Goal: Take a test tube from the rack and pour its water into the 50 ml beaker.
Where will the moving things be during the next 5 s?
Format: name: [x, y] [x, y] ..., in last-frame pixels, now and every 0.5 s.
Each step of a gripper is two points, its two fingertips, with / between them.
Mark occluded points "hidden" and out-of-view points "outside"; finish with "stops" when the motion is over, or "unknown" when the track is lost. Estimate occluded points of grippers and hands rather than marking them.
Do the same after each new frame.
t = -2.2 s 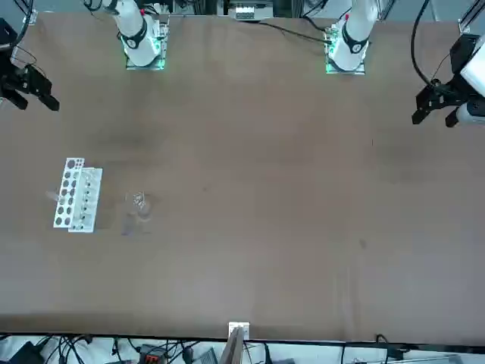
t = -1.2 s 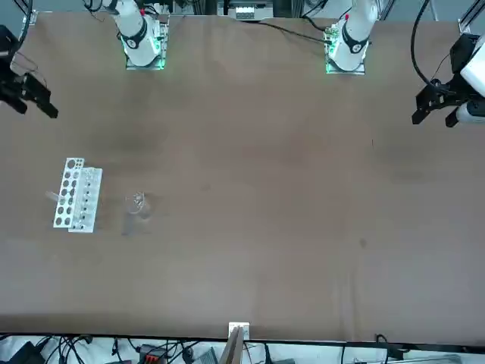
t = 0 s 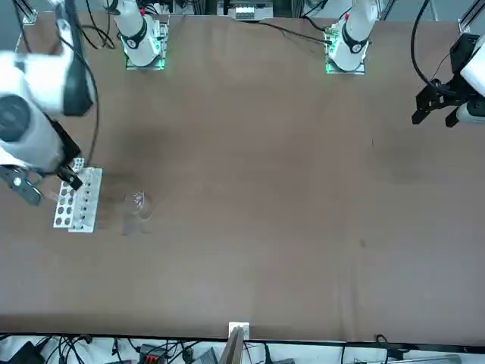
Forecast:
left gripper: [78, 186]/[45, 177] [80, 206]/[61, 184] [71, 211]/[64, 182] [63, 208]/[64, 179] [56, 206]/[60, 178] [50, 205]/[55, 179] [47, 205]/[53, 180] [46, 204]/[53, 181] [47, 204]/[53, 182] [47, 203]/[52, 184] [47, 202]/[51, 186]

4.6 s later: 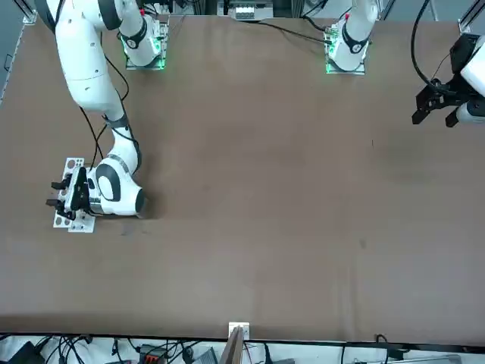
clear glass test tube: [64, 201] [64, 201] [64, 201] [63, 201] [57, 199] [46, 195] hidden hidden hidden [136, 197] [145, 198]
left gripper: [47, 202]/[52, 185] [46, 202]/[51, 187] [46, 202]/[50, 189] [44, 202]/[48, 190] [38, 201]/[42, 188] [26, 198]/[31, 184] [35, 196]/[38, 182] [52, 195]/[52, 182] [89, 197]/[89, 184] [125, 203]/[125, 191] [134, 205]/[133, 193]

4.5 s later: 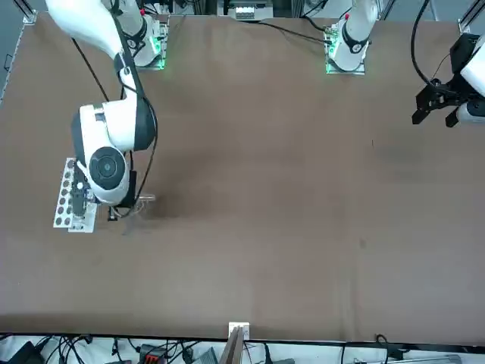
clear glass test tube: [136, 197] [145, 198] [154, 199] [161, 200] [160, 200] [159, 198] [160, 194] [160, 191] [160, 188] stops
left gripper: [125, 203]/[125, 191] [134, 205]/[133, 193] [142, 207]/[142, 194] [149, 208]/[148, 196] [150, 208]/[148, 196] [151, 206]/[149, 194] [152, 202]/[151, 191] [154, 199]/[152, 187] stops

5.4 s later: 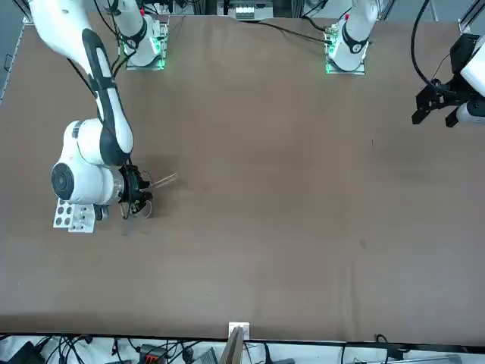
clear glass test tube: [156, 184] [155, 182] [153, 179] [153, 177] [150, 174] [136, 171] [108, 167] hidden hidden hidden hidden
left gripper: [152, 196]/[149, 184] [151, 194]/[148, 182] [150, 192]/[147, 180] [150, 191]/[147, 179] [148, 189]/[144, 176] [128, 183]/[125, 170] [100, 175]/[99, 161] [63, 175]/[64, 160] [37, 180]/[41, 165] [26, 184]/[31, 170] [22, 186]/[28, 173]

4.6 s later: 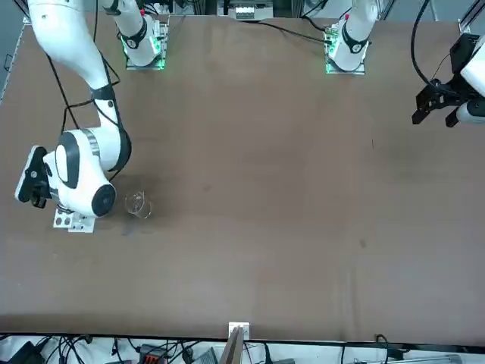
clear glass test tube: hidden hidden [39, 189] [41, 190] [43, 192] [44, 192] [45, 193] [46, 194] [46, 195] [49, 196] [53, 197]
left gripper: [23, 185]/[30, 171] [21, 186]/[27, 173] [19, 187]/[25, 174] [20, 189]/[26, 176] [23, 192]/[28, 179] [25, 192]/[30, 180] [25, 193]/[30, 180] [25, 195]/[31, 181] [26, 196]/[32, 183] [29, 197]/[34, 184] [33, 198]/[38, 185]

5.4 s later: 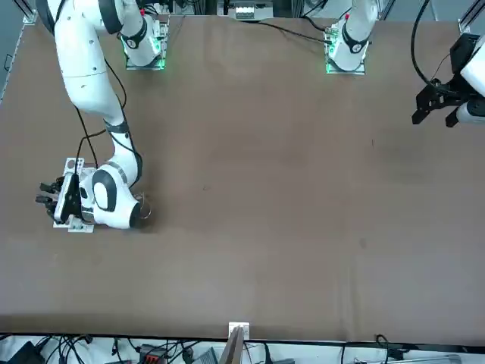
left gripper: [36, 199]/[41, 187] [39, 199]/[43, 187] [41, 200]/[45, 188] [43, 201]/[48, 186] [44, 204]/[51, 182] [40, 209]/[46, 179] [43, 211]/[38, 177] [57, 206]/[34, 179] [65, 192]/[32, 179] [64, 168]/[30, 157] [67, 142]/[35, 134]

